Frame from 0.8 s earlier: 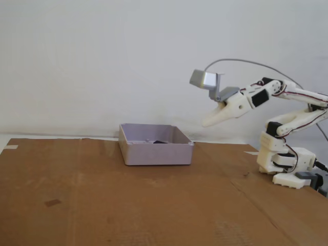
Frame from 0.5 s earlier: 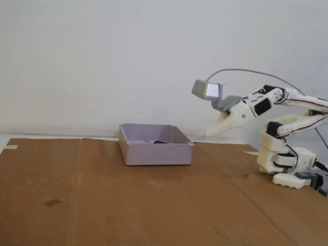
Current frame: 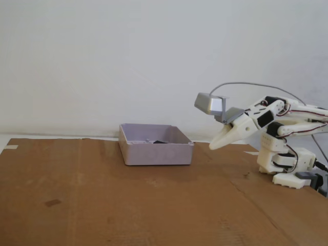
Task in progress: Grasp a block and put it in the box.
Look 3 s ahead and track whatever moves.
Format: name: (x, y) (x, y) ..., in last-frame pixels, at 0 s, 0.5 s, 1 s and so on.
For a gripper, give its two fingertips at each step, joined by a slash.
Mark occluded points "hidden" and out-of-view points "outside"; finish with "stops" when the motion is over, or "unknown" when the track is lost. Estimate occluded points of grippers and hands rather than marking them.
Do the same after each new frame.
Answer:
gripper: (208, 144)/(208, 144) (211, 157)/(211, 157) (211, 156)/(211, 156) (225, 171)/(225, 171) (232, 175)/(232, 174) stops

